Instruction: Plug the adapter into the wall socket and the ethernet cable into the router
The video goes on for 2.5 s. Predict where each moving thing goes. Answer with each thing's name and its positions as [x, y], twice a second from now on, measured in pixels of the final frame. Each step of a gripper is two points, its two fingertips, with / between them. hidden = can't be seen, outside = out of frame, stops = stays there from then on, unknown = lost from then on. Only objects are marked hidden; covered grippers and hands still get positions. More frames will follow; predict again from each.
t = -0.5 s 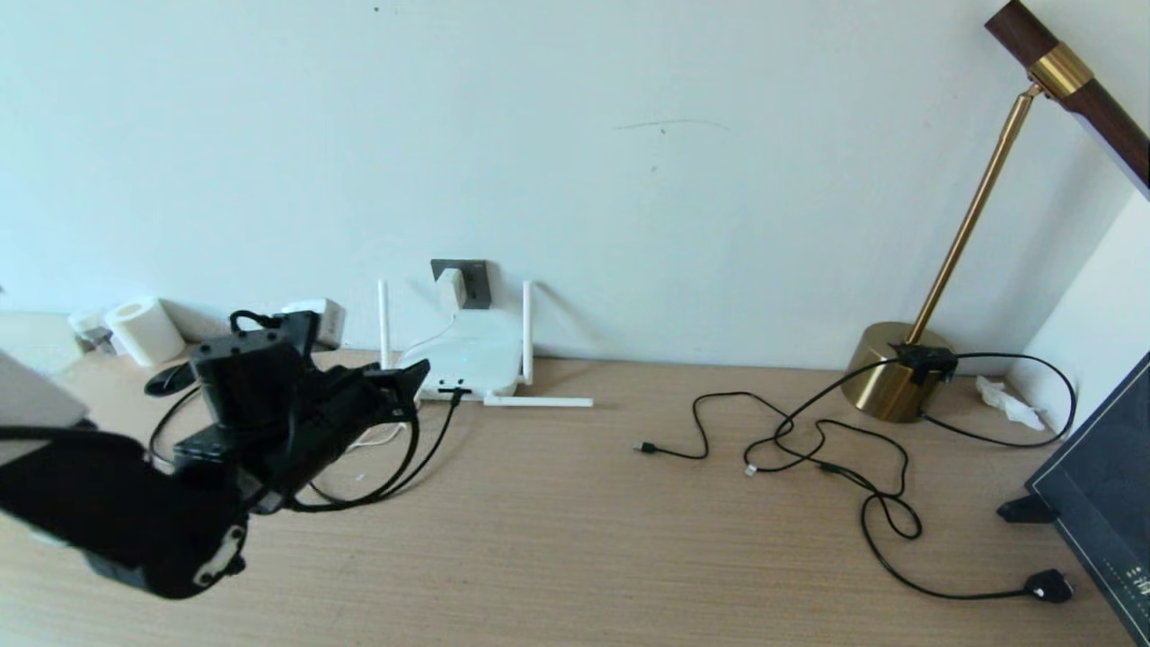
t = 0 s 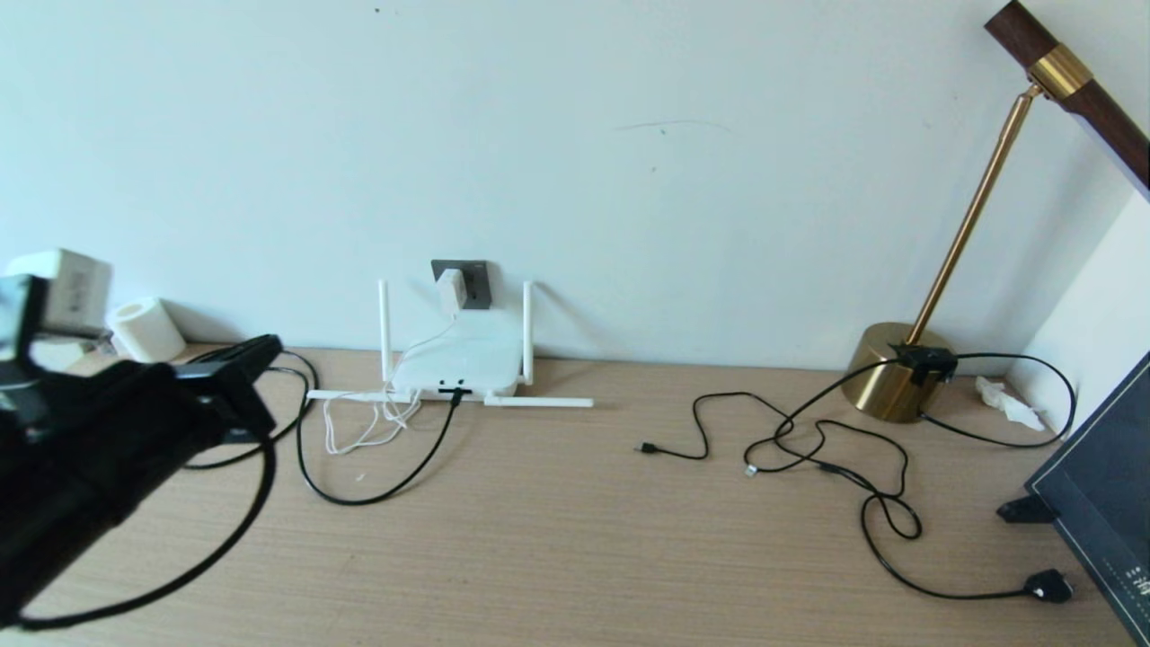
robot's left gripper: [254, 338]/[258, 338] [64, 610]/[68, 610] outside outside outside outside

